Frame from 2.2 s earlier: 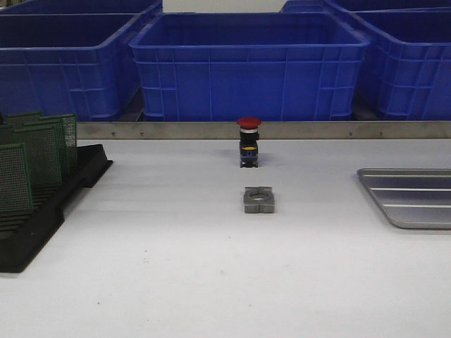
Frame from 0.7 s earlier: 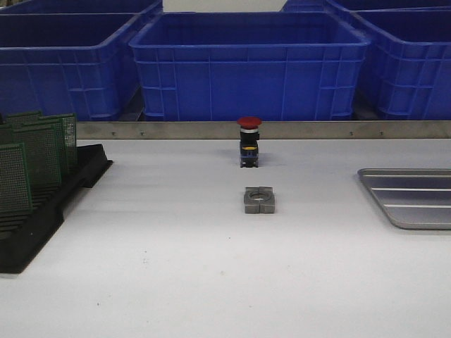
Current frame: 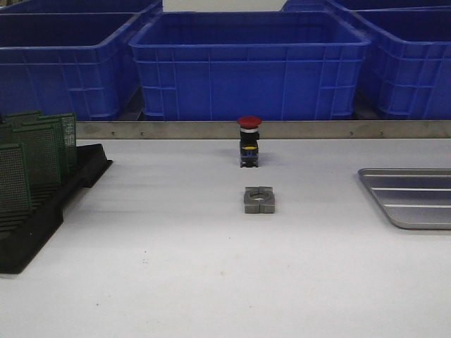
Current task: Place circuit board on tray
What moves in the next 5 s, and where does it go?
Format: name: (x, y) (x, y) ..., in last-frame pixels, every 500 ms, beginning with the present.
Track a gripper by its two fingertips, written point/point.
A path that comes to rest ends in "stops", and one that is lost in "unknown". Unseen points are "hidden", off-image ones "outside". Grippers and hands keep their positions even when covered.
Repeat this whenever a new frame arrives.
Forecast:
green perforated circuit board: (4, 178) (4, 178) (3, 179) (23, 159) (84, 125) (155, 121) (226, 117) stops
robot's left gripper: outside (36, 153)/(24, 171) (34, 176)/(27, 184) (30, 163)/(30, 163) (137, 89)/(137, 89) (246, 95)/(245, 95) (250, 96)/(250, 96) stops
robot's right gripper: outside outside outside outside outside outside outside outside outside (294, 130)/(316, 109) (217, 145)/(235, 136)

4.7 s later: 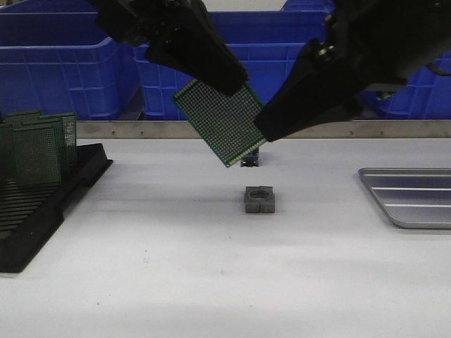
green perforated circuit board: (227, 117) (223, 121) (228, 127) (358, 143) (428, 191) (427, 204) stops
green perforated circuit board: (37, 157) (37, 157) (37, 157) (37, 157) (37, 157) (37, 157) (37, 157) (37, 157) (37, 157) (31, 158) (43, 144)
robot's left gripper: (251, 96)/(251, 96) (250, 98)/(249, 98) (253, 90)/(249, 101) (253, 87)/(251, 100) (254, 87)/(251, 100) (155, 105)/(145, 123) (68, 110)/(56, 129) (66, 119)/(57, 139) (65, 135)/(55, 156) (61, 160)/(59, 165) (63, 144)/(62, 144)
robot's right gripper: (253, 137)/(275, 120) (216, 151)/(217, 150) (220, 155)/(221, 155) (364, 165)/(365, 165) (428, 185)/outside (439, 172)/outside (439, 172)/outside (439, 172)/outside (439, 172)/outside (439, 172)/outside (423, 156)/outside

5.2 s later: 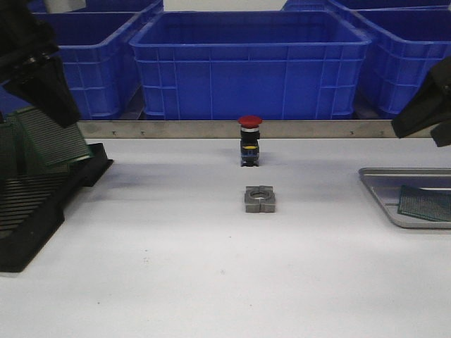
green perforated circuit board: (53, 134) (174, 124) (210, 118) (210, 117) (266, 137) (409, 137) (419, 199) stops
robot's left gripper: (90, 132)/(90, 133) (204, 113)/(203, 114) (242, 101)/(242, 102) (246, 96)/(245, 99) (218, 54)/(221, 57) (200, 52)/(203, 53) (200, 49)/(203, 51) (174, 3)/(174, 3) outside outside outside
robot's right gripper: (400, 138)/(434, 149) (272, 159)/(291, 142) (201, 144)/(228, 129) (209, 141)/(210, 141) (266, 164)/(267, 164) (409, 163)/(410, 163) (417, 165)/outside outside outside outside outside

